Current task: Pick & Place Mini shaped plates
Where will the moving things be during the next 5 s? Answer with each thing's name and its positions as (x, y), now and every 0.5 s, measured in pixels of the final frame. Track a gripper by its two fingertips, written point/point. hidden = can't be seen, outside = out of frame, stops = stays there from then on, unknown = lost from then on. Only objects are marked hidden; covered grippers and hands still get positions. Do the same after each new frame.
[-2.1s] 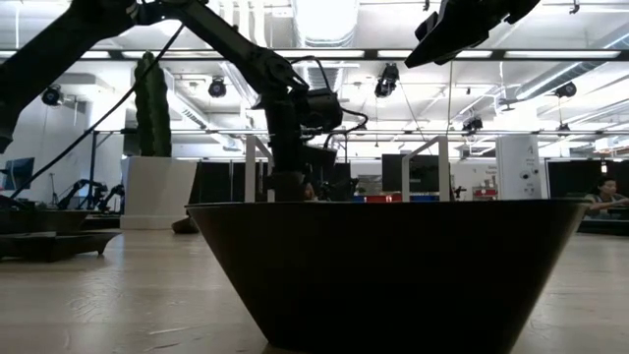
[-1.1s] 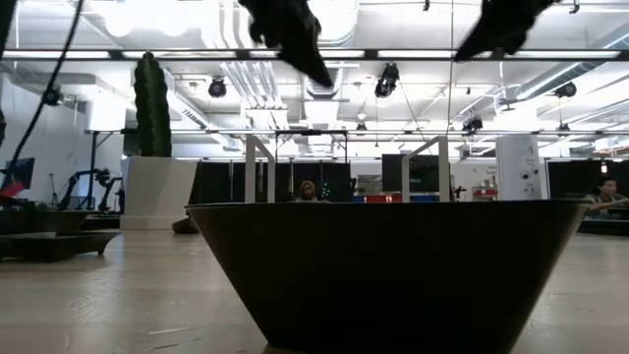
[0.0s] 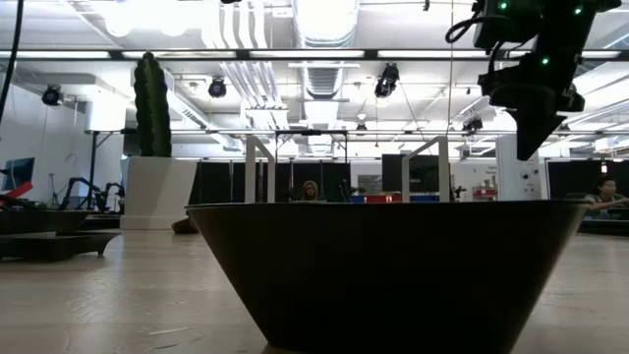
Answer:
small black bowl: hidden hidden hidden hidden hidden hidden (490, 139) (428, 102) (380, 126) (375, 158) (384, 178)
robot's right gripper: (521, 160)/(522, 160) (516, 178)/(520, 176) (514, 201)/(519, 196) (522, 216)/(525, 212) (519, 223)/(520, 220) (518, 203)/(518, 203) (504, 130)/(504, 130) (435, 84)/(435, 84) (382, 117)/(382, 117) (384, 163)/(384, 163) (394, 173)/(394, 173)

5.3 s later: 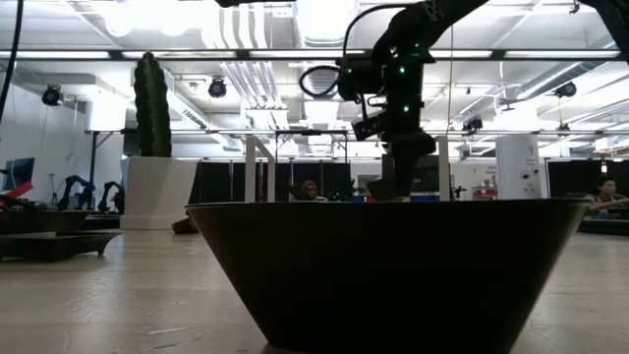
robot's left gripper: outside outside outside outside outside outside (239, 35)/(239, 35) (145, 82)/(145, 82) (123, 146)/(112, 144) (83, 211)/(65, 213) (67, 231)/(52, 233)
robot's right gripper: (399, 185)/(399, 185) (404, 190)/(404, 190) (403, 189)/(403, 189) (404, 190)/(402, 188) (398, 166)/(398, 166) (406, 82)/(406, 82) (459, 62)/(459, 62) stops

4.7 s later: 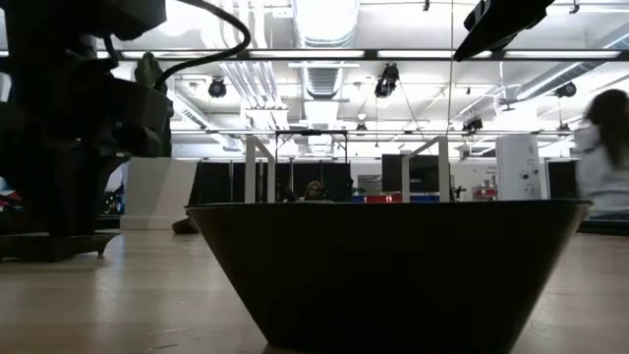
black rectangular footed dish: (51, 246) (58, 243) (141, 196) (273, 121) (338, 114) (352, 163) (354, 187) (350, 199) (347, 202) (347, 202) hidden
robot's left gripper: (75, 223)/(56, 225) (60, 231)/(58, 231) (181, 162)/(181, 162) (306, 96)/(306, 96) (334, 112)/(334, 112) (347, 164)/(347, 164) (347, 184)/(347, 184) (343, 200)/(343, 200) (342, 200)/(342, 200) stops

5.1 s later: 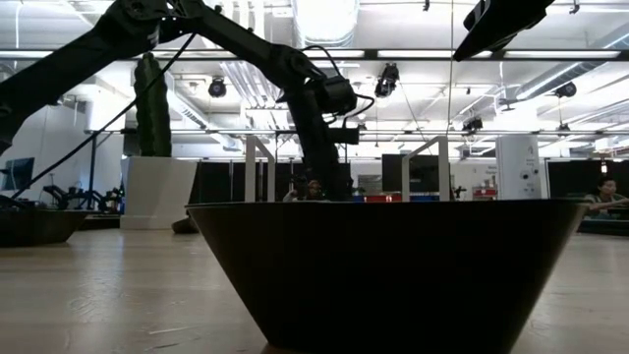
shallow black curved dish: hidden hidden hidden hidden hidden hidden hidden hidden (450, 187) (393, 186) hidden
robot's left gripper: (335, 199)/(336, 200) (354, 135)/(354, 135) (348, 48)/(346, 46) (323, 8)/(320, 4) (320, 6)/(316, 2) (320, 5)/(316, 1) (320, 6)/(316, 2) (320, 6)/(316, 2) (320, 6)/(316, 1) outside outside
robot's right gripper: (457, 59)/(457, 59) (459, 60)/(459, 60) (501, 107)/(501, 107) (517, 148)/(517, 148) (520, 190)/(526, 190) (506, 215)/(511, 217) (508, 231)/(515, 234) (501, 230)/(502, 230) (459, 179)/(459, 179) (406, 189)/(406, 189) (365, 218)/(365, 218)

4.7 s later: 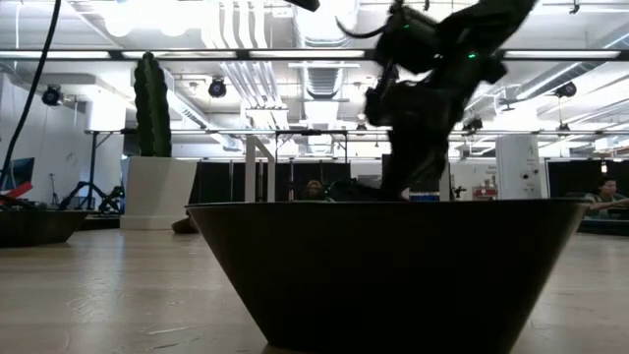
robot's left gripper: outside outside outside outside (305, 53)/(302, 49) (318, 141)/(319, 140) (322, 207)/(323, 207) (330, 221)/(332, 222) (333, 234)/(335, 235) (335, 215)/(335, 215) (336, 156)/(336, 156)
robot's right gripper: (384, 198)/(384, 198) (363, 227)/(363, 227) (363, 229)/(363, 229) (370, 200)/(371, 203) (415, 69)/(413, 74) (454, 54)/(451, 60) stops

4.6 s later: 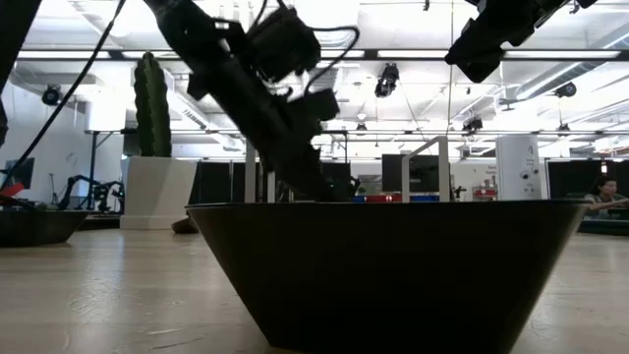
flat black mini plate: hidden hidden hidden (314, 181) (311, 191) (307, 196) (304, 194) (302, 193) hidden (298, 205) (296, 204)
robot's left gripper: (337, 200)/(337, 200) (331, 154)/(331, 154) (304, 162)/(304, 162) (305, 179)/(305, 179) (300, 193)/(300, 193) (298, 193)/(298, 193) (305, 177)/(305, 177) (293, 189)/(293, 189) (293, 205)/(293, 205) (285, 196)/(285, 196) (283, 197)/(283, 197)

